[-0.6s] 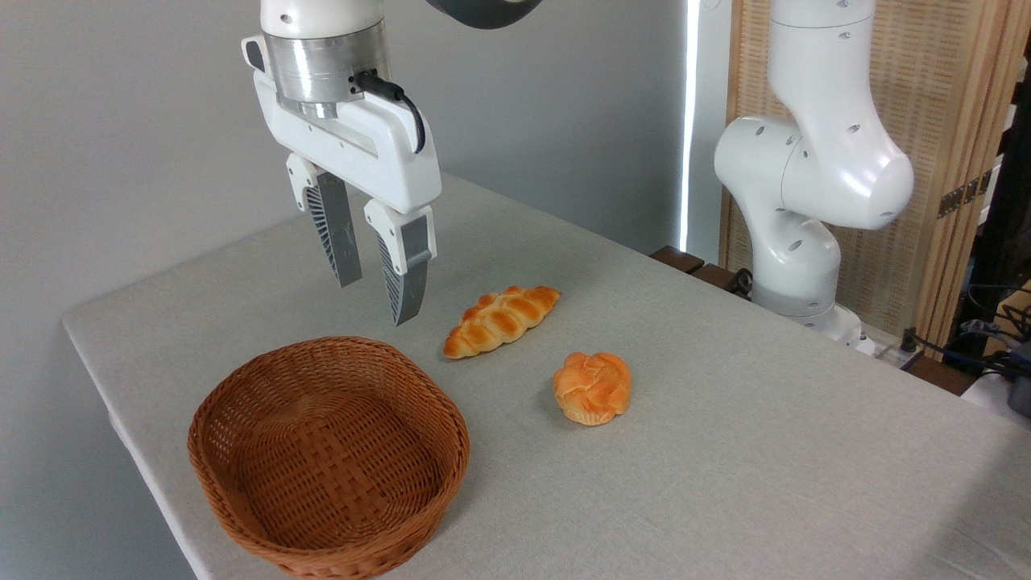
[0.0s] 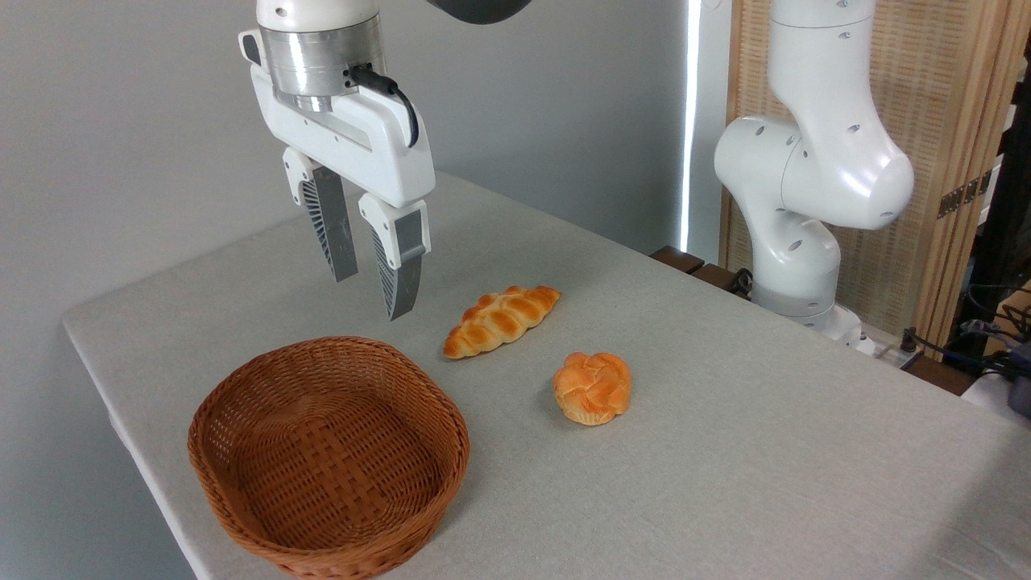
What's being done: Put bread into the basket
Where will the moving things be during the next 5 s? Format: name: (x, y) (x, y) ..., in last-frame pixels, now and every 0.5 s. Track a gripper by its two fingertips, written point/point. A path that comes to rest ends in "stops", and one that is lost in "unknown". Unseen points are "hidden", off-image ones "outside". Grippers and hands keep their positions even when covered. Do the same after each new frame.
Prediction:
robot gripper: (345, 279)/(398, 317) (345, 279)/(398, 317) (345, 279)/(398, 317) (350, 278)/(402, 316) (374, 274)/(424, 310) (398, 269)/(446, 303) (425, 263)/(469, 295) (462, 251)/(493, 279) (484, 271)/(516, 300) (497, 294)/(530, 322) (500, 303)/(528, 327)

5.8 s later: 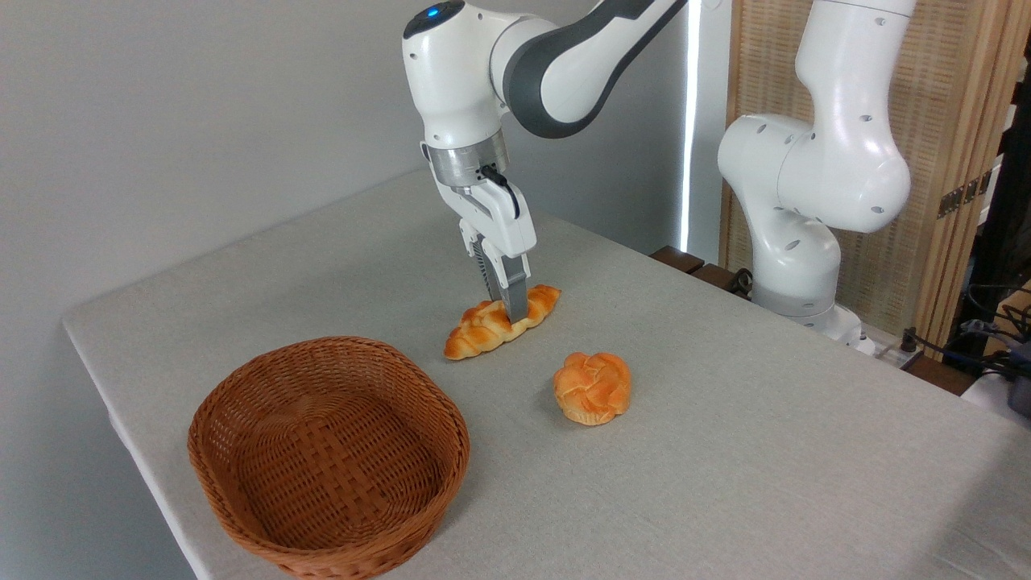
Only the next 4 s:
long braided bread: (503, 321) (458, 288) (414, 256) (332, 330) (293, 381) (294, 409) (299, 419) stops
robot gripper: (503, 308)/(519, 322) (461, 273)/(477, 288) (419, 238)/(435, 253) (337, 309)/(353, 324) (298, 359)/(314, 376) (291, 373)/(310, 393) (315, 351)/(343, 374) (356, 315)/(398, 341) (398, 279)/(452, 307)

